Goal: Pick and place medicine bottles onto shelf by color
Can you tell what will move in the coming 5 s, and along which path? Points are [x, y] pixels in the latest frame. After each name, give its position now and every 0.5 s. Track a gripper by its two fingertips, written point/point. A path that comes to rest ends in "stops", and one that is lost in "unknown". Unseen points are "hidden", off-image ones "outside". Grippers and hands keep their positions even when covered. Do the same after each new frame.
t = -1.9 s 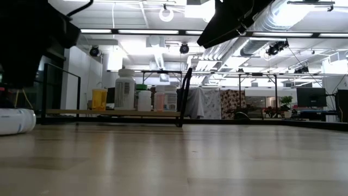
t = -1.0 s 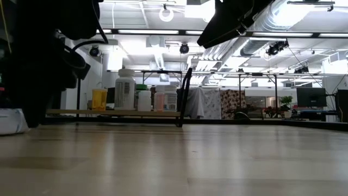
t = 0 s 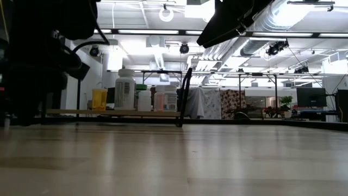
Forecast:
white bottle with blue-edged label: hidden [36, 124] [36, 124] [36, 124] [37, 123] [39, 123] [48, 113] [82, 67] [100, 50] [112, 61] [122, 65]
robot's left gripper: [27, 122]/[29, 126] [68, 87]/[70, 87] [42, 93]/[34, 86] [27, 105]/outside [34, 119]/[6, 131] [37, 124]/[16, 134] [39, 130]/[26, 139] [85, 73]/[82, 77] [91, 65]/[90, 71] [106, 75]/[104, 82] [124, 71]/[124, 77]
robot's right gripper: [198, 44]/[204, 47] [198, 43]/[203, 46] [198, 43]/[203, 46] [197, 43]/[203, 46] [197, 43]/[203, 46] [197, 43]/[203, 46] [197, 43]/[203, 46] [168, 46]/[180, 55] [121, 41]/[130, 63] [122, 46]/[133, 68] [122, 52]/[134, 73]

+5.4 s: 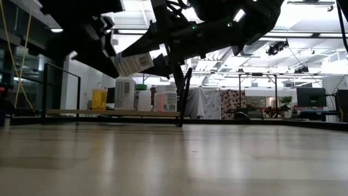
white bottle with blue-edged label: [130, 64] [150, 76] [159, 26] hidden hidden hidden hidden hidden hidden hidden hidden
robot's left gripper: [122, 70]/[119, 77] [100, 46]/[101, 50] [124, 22]/[119, 7] outside outside outside outside outside outside outside outside
robot's right gripper: [125, 57]/[132, 70] [143, 76]/[150, 83] [155, 4]/[157, 16] outside outside outside outside outside outside outside outside

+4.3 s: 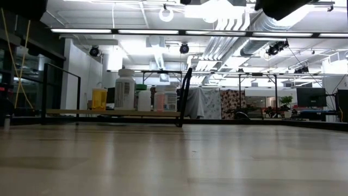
white bottle with blue-edged label: hidden hidden hidden hidden hidden hidden [109, 5] [104, 31] [102, 53] [97, 63] [91, 71]
robot's left gripper: outside outside outside outside outside outside outside [109, 34]/[116, 32] [102, 50]/[109, 49] [96, 63]/[104, 63] [89, 67]/[98, 68]
robot's right gripper: outside outside outside outside outside outside outside/[206, 0] [220, 39]/[231, 35] [231, 81]/[241, 76] [222, 72]/[234, 76] [222, 72]/[234, 76]

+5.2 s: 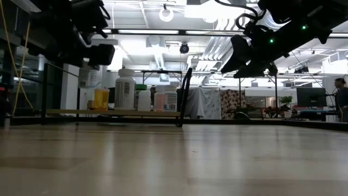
white bottle with blue-edged label: [91, 73] [89, 87] [90, 93] [90, 94] stops
robot's left gripper: [89, 67]/[98, 68] [90, 81]/[99, 81] [90, 85]/[100, 86] [89, 85]/[102, 87] [86, 69]/[102, 69] [116, 20]/[116, 8] outside outside stops
robot's right gripper: [221, 72]/[233, 77] [220, 70]/[231, 75] [220, 70]/[231, 75] [220, 70]/[231, 75] [220, 70]/[231, 75] [214, 63]/[222, 71] [212, 26]/[214, 43] [275, 32]/[280, 47] outside outside outside

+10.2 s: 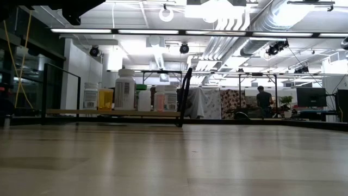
translucent bottle with pink pills: hidden hidden hidden [243, 55] [177, 59] [162, 78] [156, 94] [157, 95] [158, 95] [158, 96] [177, 105]
robot's left gripper: outside outside outside outside [96, 26]/[91, 10] [93, 36]/[91, 23] [95, 34]/[93, 21] stops
robot's right gripper: outside outside outside [207, 33]/[212, 48] [168, 56]/[171, 56] [163, 75]/[165, 73] [158, 94]/[160, 91] [158, 95]/[162, 93] [158, 96]/[162, 94] [158, 97]/[162, 95] [153, 96]/[159, 94]

